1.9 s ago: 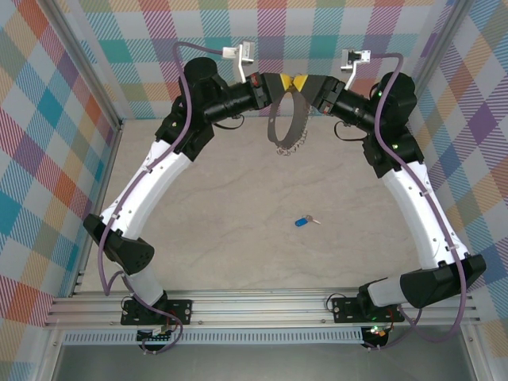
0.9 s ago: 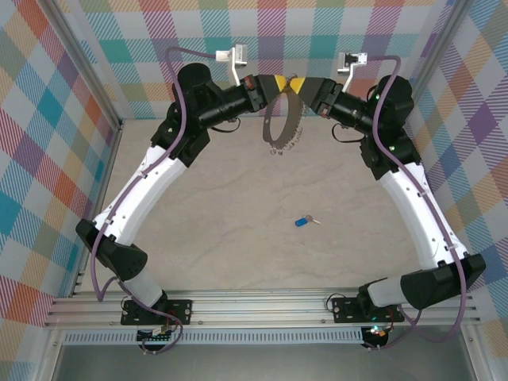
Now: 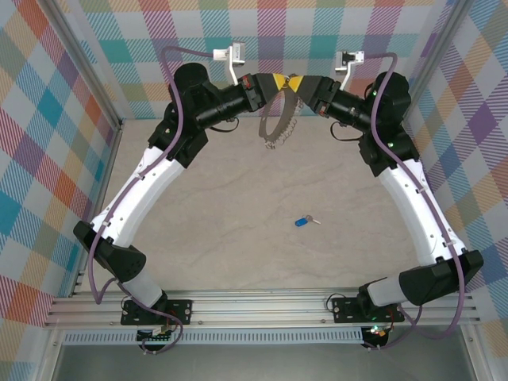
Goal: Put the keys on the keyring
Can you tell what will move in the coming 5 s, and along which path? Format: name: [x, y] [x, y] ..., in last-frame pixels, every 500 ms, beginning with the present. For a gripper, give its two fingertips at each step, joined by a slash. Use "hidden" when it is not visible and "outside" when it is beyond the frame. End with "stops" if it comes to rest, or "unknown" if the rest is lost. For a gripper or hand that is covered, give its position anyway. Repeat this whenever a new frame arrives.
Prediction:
metal key organizer with rings: [280, 113] [283, 114] [278, 113] [282, 111] [281, 112] [281, 112] [281, 113] [281, 113] [282, 114] [284, 117] [290, 121]
robot's left gripper: [283, 79]/[283, 79] [283, 79]/[283, 79] [280, 81]/[288, 79] [267, 78]/[278, 76] [273, 85]/[280, 84] [274, 82]/[280, 81] [276, 82]/[280, 81] [279, 82]/[282, 82] [281, 81]/[281, 81] stops
robot's right gripper: [290, 82]/[293, 85] [286, 82]/[288, 84] [287, 84]/[287, 84] [291, 84]/[291, 84] [291, 84]/[291, 84] [291, 85]/[291, 85] [290, 86]/[290, 86] [290, 85]/[290, 85] [290, 86]/[290, 86] [294, 80]/[300, 86] [317, 80]/[321, 85]

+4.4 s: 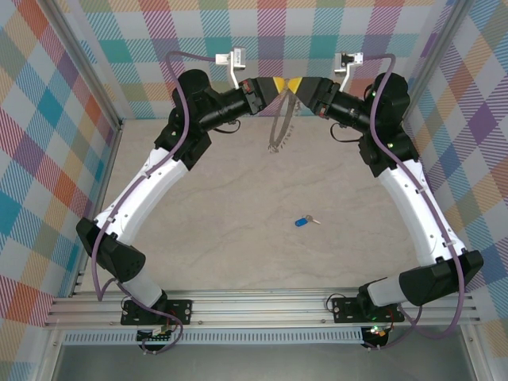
metal key organizer with rings: [283, 116] [289, 120] [294, 125] [297, 127] [299, 128] [299, 122] [300, 114] [300, 106] [294, 106] [292, 109] [294, 117]
robot's left gripper: [282, 81]/[282, 81] [282, 84]/[283, 84] [290, 83]/[290, 83] [292, 87]/[292, 87] [293, 87]/[293, 87] [280, 80]/[287, 80] [286, 74]/[290, 72] [292, 73]/[296, 70] [292, 71]/[295, 68] [292, 68]/[292, 68] [291, 81]/[292, 81]
robot's right gripper: [291, 83]/[294, 86] [319, 82]/[324, 88] [311, 78]/[312, 80] [301, 86]/[302, 86] [297, 89]/[297, 89] [298, 83]/[298, 83] [306, 69]/[306, 69] [304, 64]/[304, 64] [301, 65]/[301, 65] [296, 66]/[296, 66] [308, 69]/[318, 82]

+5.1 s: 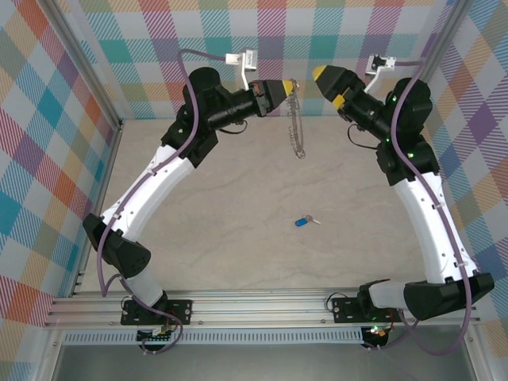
metal key organizer with rings: [295, 119] [286, 133] [287, 144] [291, 144] [295, 144] [294, 141] [294, 128] [295, 121] stops
robot's left gripper: [291, 84]/[291, 84] [288, 97]/[288, 97] [287, 110]/[288, 110] [289, 109]/[290, 109] [294, 110]/[294, 110] [294, 107]/[294, 107] [281, 89]/[291, 94] [266, 76]/[275, 76] [281, 78]/[286, 75] [287, 77]/[290, 75] [290, 79]/[292, 78]
robot's right gripper: [314, 72]/[325, 86] [311, 97]/[328, 105] [301, 108]/[305, 107] [297, 109]/[299, 108] [296, 110]/[297, 109] [296, 113]/[296, 113] [300, 105]/[300, 105] [305, 88]/[305, 88] [305, 84]/[305, 84] [301, 85]/[301, 85] [295, 86]/[295, 86]

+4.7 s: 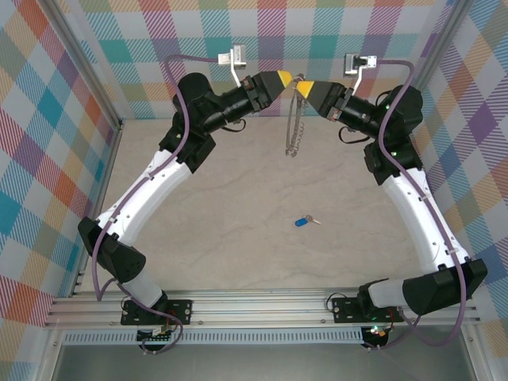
metal key organizer with rings: [296, 116] [290, 121] [284, 125] [284, 129] [284, 132] [286, 135] [288, 138] [296, 142] stops
robot's left gripper: [288, 78]/[291, 76] [290, 79]/[292, 78] [291, 82]/[291, 82] [289, 97]/[289, 97] [278, 98]/[278, 98] [280, 102]/[280, 102] [290, 99]/[290, 99] [293, 103]/[293, 103] [295, 105]/[295, 105] stops
robot's right gripper: [298, 86]/[298, 86] [294, 86]/[294, 86] [295, 86]/[299, 92] [306, 107]/[323, 120] [317, 117]/[339, 127] [308, 107]/[325, 103] [305, 108]/[308, 104] [302, 103]/[303, 101] stops

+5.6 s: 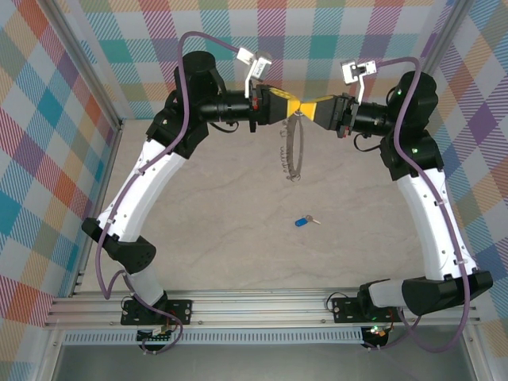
metal key organizer with rings: [292, 143] [294, 132] [297, 122] [299, 111] [302, 104] [305, 104] [304, 105] [304, 105] [303, 105] [303, 106] [303, 109]
robot's left gripper: [299, 104]/[299, 104] [293, 89]/[299, 95] [284, 81]/[295, 83] [285, 82]/[297, 81] [285, 76]/[297, 73] [287, 66]/[296, 63] [295, 66]/[299, 64] [300, 67]/[303, 65] [302, 66]/[304, 64] [304, 68]/[305, 67] [305, 70]/[305, 70]
robot's right gripper: [301, 108]/[301, 108] [301, 105]/[301, 105] [306, 89]/[306, 89] [309, 77]/[309, 77] [314, 68]/[314, 68] [315, 68]/[315, 68] [316, 66]/[316, 66] [316, 66]/[316, 66] [313, 67]/[313, 67] [311, 68]/[311, 68] [312, 67]/[312, 72]

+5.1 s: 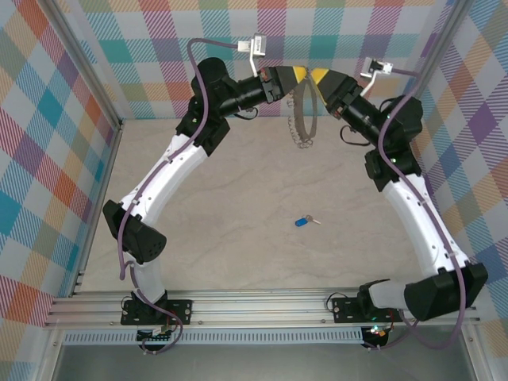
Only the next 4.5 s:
metal key organizer with rings: [303, 110] [299, 112] [295, 115] [286, 121] [276, 126] [273, 123] [272, 125] [273, 128] [280, 139] [276, 135]
robot's left gripper: [305, 72]/[305, 72] [289, 80]/[290, 80] [289, 73]/[289, 73] [287, 73]/[287, 73] [271, 91]/[271, 91] [263, 92]/[263, 92] [268, 96]/[268, 96] stops
robot's right gripper: [315, 72]/[317, 79] [328, 119]/[336, 133] [323, 155]/[336, 171] [315, 169]/[329, 184] [312, 202]/[323, 211] [298, 222]/[310, 230] [290, 218]/[301, 225] [276, 194]/[287, 201] [288, 197]/[300, 204] [293, 204]/[306, 209]

